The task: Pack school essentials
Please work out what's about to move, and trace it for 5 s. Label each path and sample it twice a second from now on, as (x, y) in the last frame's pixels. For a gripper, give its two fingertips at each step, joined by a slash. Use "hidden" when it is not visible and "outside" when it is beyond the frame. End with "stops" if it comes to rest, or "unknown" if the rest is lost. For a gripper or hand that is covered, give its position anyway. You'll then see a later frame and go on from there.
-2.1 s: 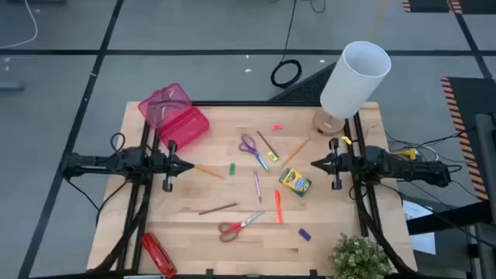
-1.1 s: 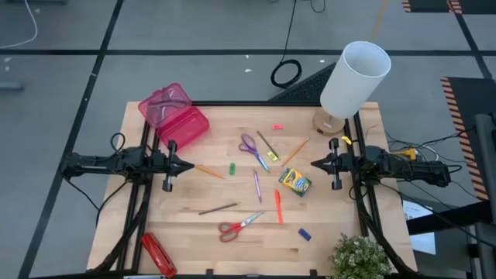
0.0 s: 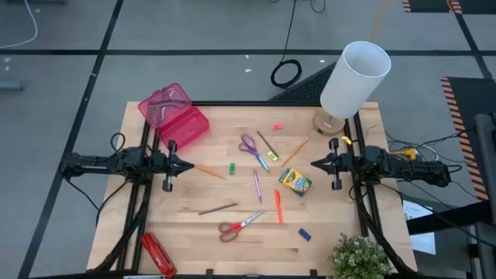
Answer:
robot's left gripper: (194, 167)/(194, 168) (194, 167)/(194, 168) (194, 167)/(194, 168) (194, 167)/(194, 168) (194, 167)/(194, 168) (189, 158)/(188, 159) (188, 148)/(188, 149) (198, 147)/(198, 148) (202, 149)/(202, 150) (206, 151)/(206, 152) (226, 152)/(226, 153)
robot's right gripper: (310, 165)/(310, 165) (310, 165)/(310, 165) (310, 165)/(310, 165) (310, 165)/(310, 165) (310, 165)/(310, 165) (310, 165)/(310, 165) (310, 166)/(310, 166) (311, 165)/(311, 165) (315, 157)/(315, 157) (308, 148)/(308, 148) (296, 152)/(296, 152)

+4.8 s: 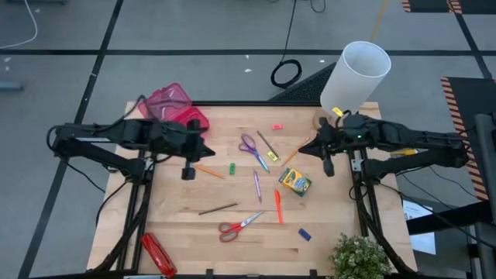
robot's left gripper: (217, 152)/(217, 154) (240, 150)/(240, 151) (250, 140)/(249, 147) (250, 139)/(248, 146) (248, 139)/(244, 145) (248, 140)/(244, 146) (247, 139)/(245, 143) (248, 141)/(245, 146) (247, 142)/(245, 146) stops
robot's right gripper: (299, 150)/(299, 150) (294, 157)/(294, 157) (294, 162)/(294, 162) (295, 163)/(295, 163) stops

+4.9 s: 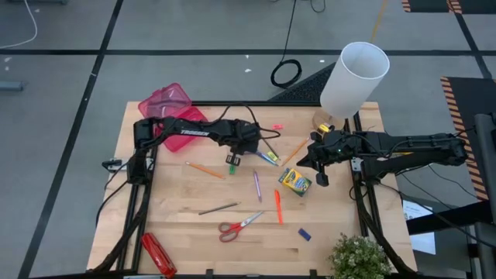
purple-handled scissors: (257, 153) (257, 153) (257, 153) (257, 153) (253, 153) (245, 147) (234, 136) (210, 120) (195, 123) (191, 126) (187, 129)
robot's left gripper: (244, 143)/(243, 148) (247, 141)/(245, 148) (246, 144)/(244, 151) (245, 147)/(244, 150) (243, 148)/(242, 152) (236, 144)/(236, 148) (218, 133)/(219, 138) (191, 122)/(194, 126) (173, 129)/(176, 132) stops

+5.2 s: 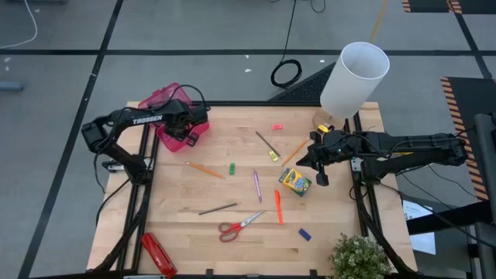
robot's left gripper: (172, 134)/(176, 136) (175, 136)/(179, 138) (174, 134)/(181, 138) (189, 128)/(197, 134) (203, 159)/(208, 169) (212, 187)/(214, 199) (223, 198)/(224, 210) (219, 206)/(220, 218) (221, 211)/(222, 223) (224, 214)/(224, 226) (228, 225)/(228, 236)
robot's right gripper: (297, 164)/(297, 164) (297, 164)/(297, 164) (294, 164)/(294, 164) (277, 178)/(277, 175) (261, 209)/(258, 202) (253, 223)/(250, 214) (253, 221)/(249, 212) (250, 224)/(247, 216) (253, 219)/(252, 216) stops

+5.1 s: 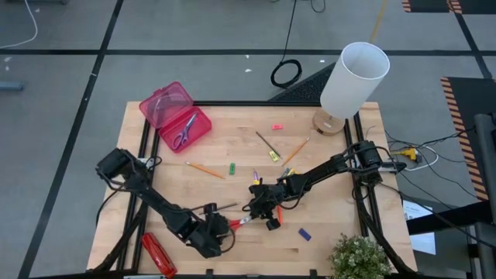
red-handled scissors: (236, 224) (235, 224) (235, 223) (230, 217) (220, 194) (205, 155) (191, 131) (187, 128) hidden hidden (186, 132)
robot's left gripper: (226, 223)/(227, 235) (223, 218)/(225, 228) (223, 222)/(224, 227) (220, 220)/(220, 225) (210, 192)/(211, 197) (196, 154)/(198, 159) (177, 139)/(180, 142) (177, 138)/(181, 141) (177, 142)/(181, 144) (177, 137)/(181, 141) (176, 133)/(181, 138)
robot's right gripper: (253, 218)/(252, 215) (253, 218)/(252, 215) (255, 219)/(253, 215) (270, 209)/(268, 200) (284, 206)/(282, 196) stops

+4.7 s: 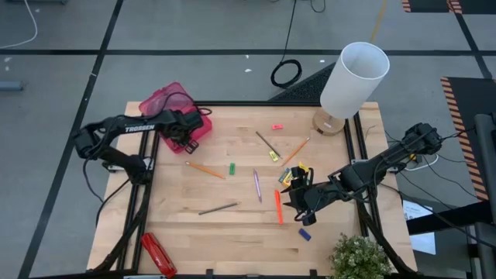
robot's left gripper: (178, 136)/(183, 140) (178, 130)/(184, 135) (201, 151)/(204, 158) (205, 169)/(206, 176) (202, 167)/(203, 176) (203, 167)/(201, 175) (201, 166)/(199, 173) (200, 167)/(199, 170) stops
robot's right gripper: (284, 203)/(282, 193) (282, 203)/(280, 193) (276, 196)/(275, 187) (276, 188)/(275, 179) (277, 190)/(276, 180) stops

